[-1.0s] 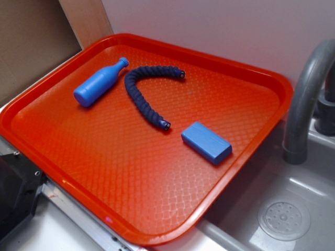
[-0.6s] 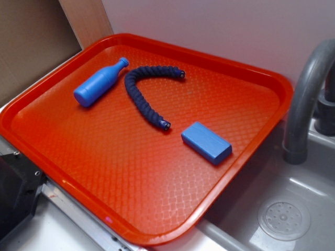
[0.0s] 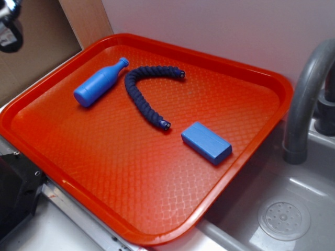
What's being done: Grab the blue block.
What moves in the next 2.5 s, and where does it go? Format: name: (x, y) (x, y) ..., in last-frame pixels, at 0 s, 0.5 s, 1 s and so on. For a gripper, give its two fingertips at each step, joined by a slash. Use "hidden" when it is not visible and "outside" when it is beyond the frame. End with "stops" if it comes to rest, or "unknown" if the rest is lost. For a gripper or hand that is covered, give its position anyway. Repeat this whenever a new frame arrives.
robot's right gripper: (26, 13)/(27, 38) (148, 53)/(132, 84) (202, 110)/(171, 137) (215, 135)/(184, 162) (225, 135)/(199, 161) (222, 140)/(201, 162)

